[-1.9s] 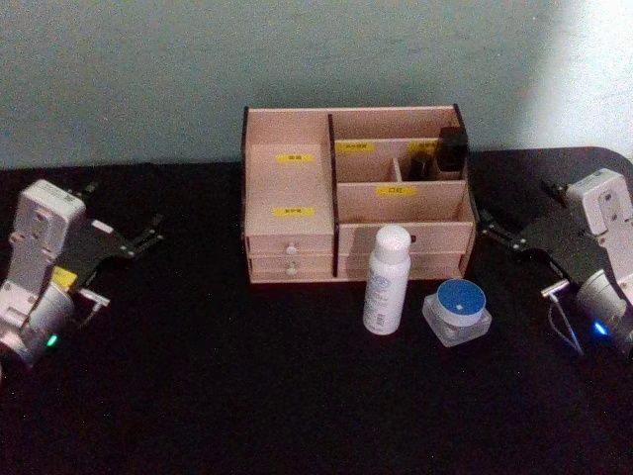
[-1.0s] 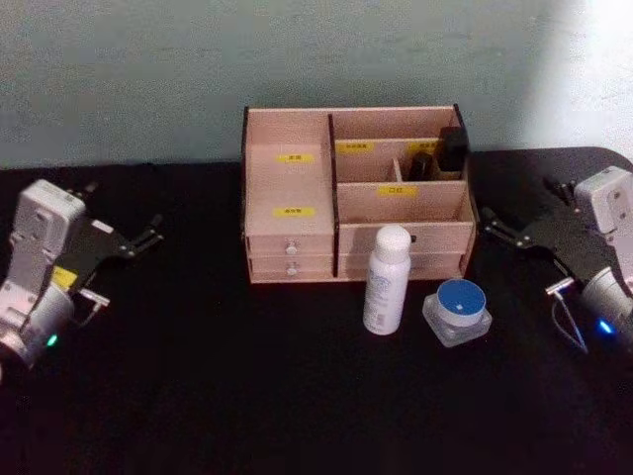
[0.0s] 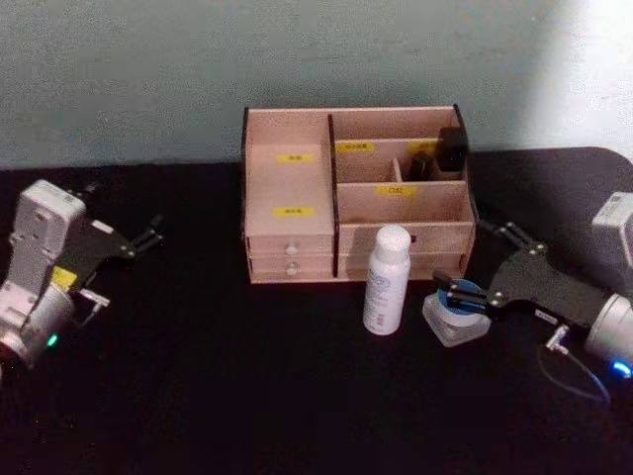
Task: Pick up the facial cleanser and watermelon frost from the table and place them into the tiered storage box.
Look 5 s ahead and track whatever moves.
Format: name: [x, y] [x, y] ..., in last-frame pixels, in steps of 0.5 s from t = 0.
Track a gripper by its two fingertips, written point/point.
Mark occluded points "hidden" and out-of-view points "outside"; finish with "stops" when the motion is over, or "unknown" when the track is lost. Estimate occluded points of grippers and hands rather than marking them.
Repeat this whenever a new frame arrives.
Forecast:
white spray bottle: [387, 280] [387, 280] [387, 280] [387, 280] [386, 281] [386, 275] [388, 239] [390, 203] [389, 162] [390, 129] [387, 123]
robot's right gripper: [437, 274]/[479, 226] [399, 292]/[434, 244] [382, 295]/[414, 248] [371, 293]/[402, 247] [372, 292]/[402, 248] [377, 282]/[396, 255] [377, 283]/[396, 256] [389, 235]/[407, 211] [380, 157]/[402, 133] [381, 125]/[406, 104] [381, 116]/[405, 97]

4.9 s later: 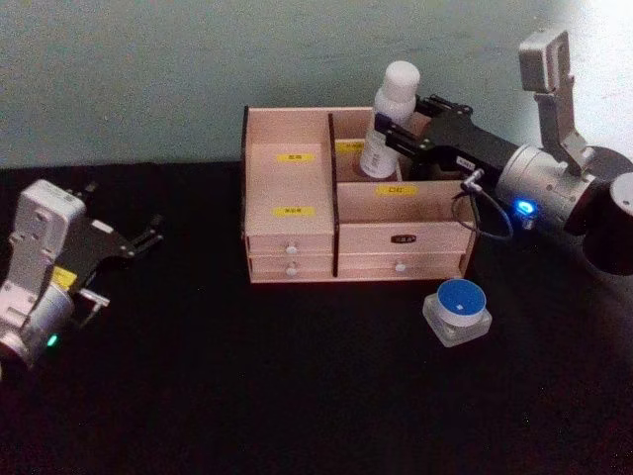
white spray bottle: [389, 121] [383, 132] [376, 143] [374, 147] [372, 150] stops
robot's right gripper: [381, 116]/[406, 97] [370, 123]/[394, 105] [363, 142]/[387, 123] [364, 148]/[386, 129] [360, 150]/[390, 126] [358, 150]/[397, 119] [391, 145]/[434, 110] [446, 198]/[488, 161] [454, 276]/[495, 240] [450, 299]/[490, 263] [447, 313]/[485, 275]

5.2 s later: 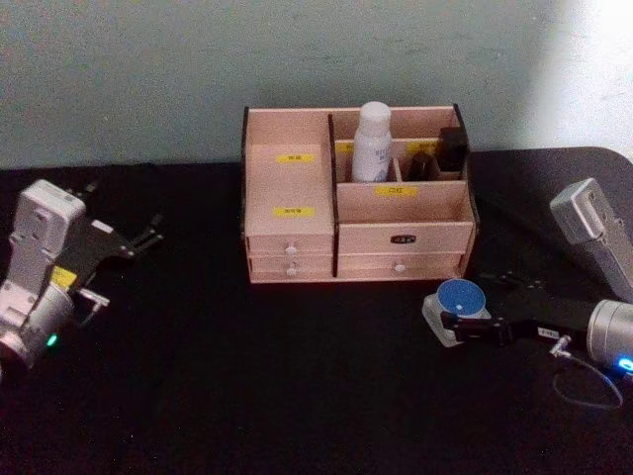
clear jar with blue lid: [457, 313] [457, 313] [457, 313] [457, 313] [456, 313] [452, 309] [430, 293] [397, 269] [360, 240] [324, 210] [305, 191]
robot's right gripper: [446, 316]/[484, 279] [444, 319]/[482, 283] [444, 319]/[482, 283] [446, 317]/[479, 284] [449, 313]/[475, 287] [448, 312]/[475, 286] [435, 298]/[459, 270] [394, 271]/[418, 241] [358, 241]/[381, 211] [323, 211]/[346, 181] [301, 190]/[324, 161]

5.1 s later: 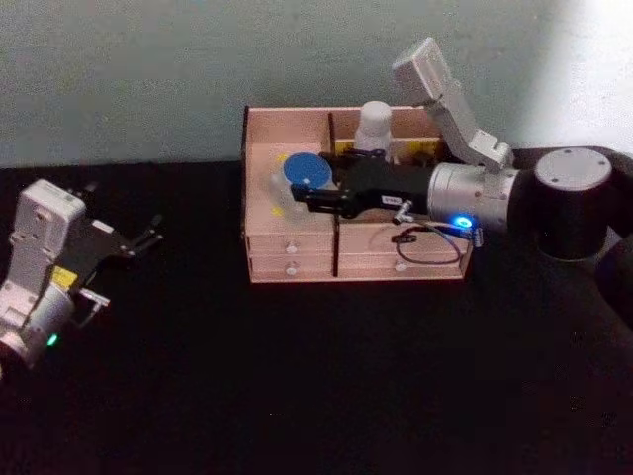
robot's right gripper: [297, 187]/[321, 159] [287, 182]/[311, 155] [287, 181]/[311, 156] [287, 181]/[311, 156] [282, 187]/[317, 151] [287, 179]/[322, 142] [337, 186]/[374, 148] [489, 154]/[546, 125] [551, 171]/[621, 153] [544, 204]/[610, 187] [545, 201]/[612, 184]

